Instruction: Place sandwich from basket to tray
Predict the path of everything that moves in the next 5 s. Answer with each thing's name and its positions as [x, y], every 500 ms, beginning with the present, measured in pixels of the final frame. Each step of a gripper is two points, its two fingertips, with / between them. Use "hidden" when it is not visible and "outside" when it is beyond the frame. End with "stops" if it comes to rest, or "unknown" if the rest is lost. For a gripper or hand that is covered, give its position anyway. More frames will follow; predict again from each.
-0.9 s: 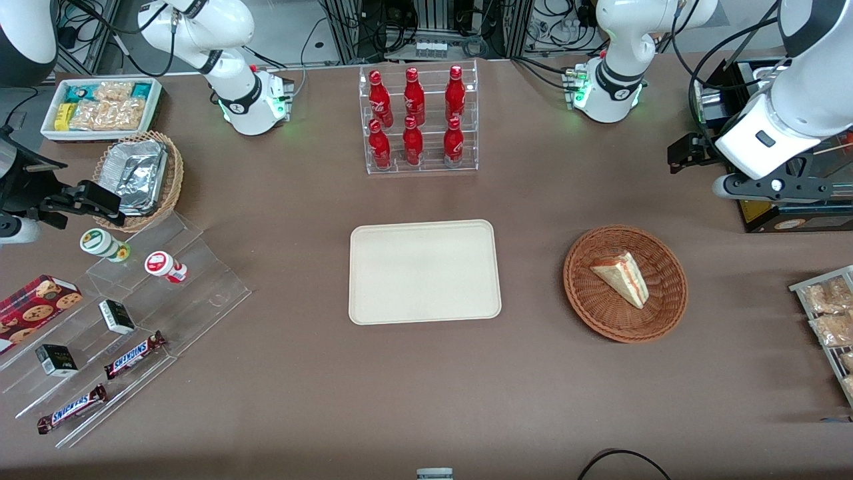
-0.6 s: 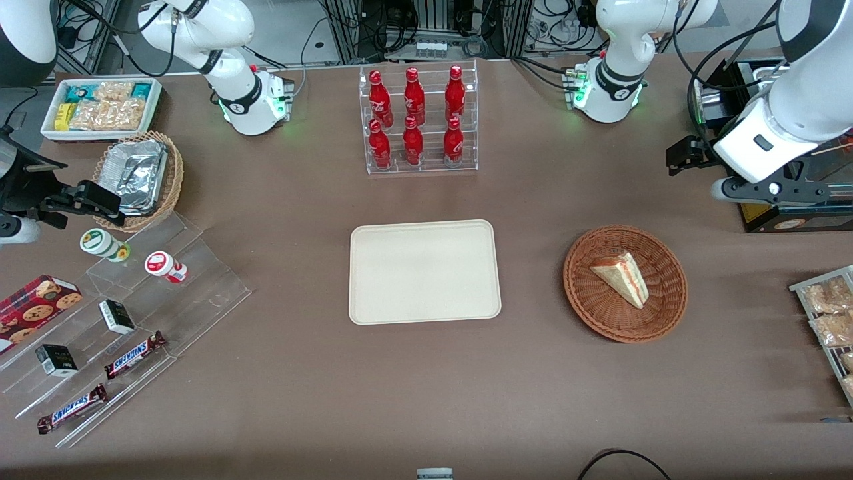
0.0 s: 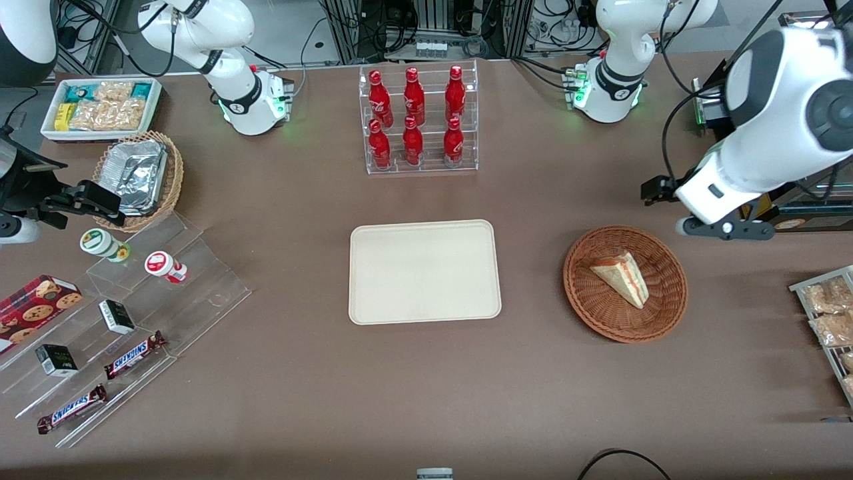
triangular sandwich: [622, 277] [622, 277] [622, 277] [622, 277] [622, 277] [622, 277] [622, 277] [625, 276] [587, 274] [517, 270] [467, 265]
gripper: [649, 201]/[697, 204] [627, 224]/[670, 227] [614, 236]/[654, 237] [615, 259]/[646, 239] [614, 269]/[637, 244] [611, 276]/[633, 250] [614, 274]/[629, 256] [621, 267]/[627, 260] [584, 261]/[589, 257] [514, 251]/[520, 249] [454, 244]/[460, 243]

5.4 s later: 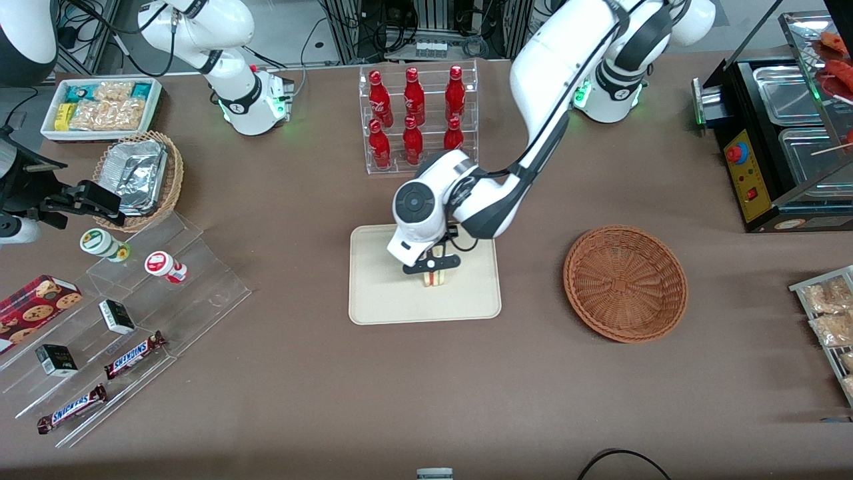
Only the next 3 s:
gripper: [430, 244]/[436, 242] [424, 249]/[429, 247] [415, 251]/[437, 246] [407, 245]/[443, 238] [447, 270]/[486, 259] [534, 267]/[578, 263] [614, 231]/[661, 231]

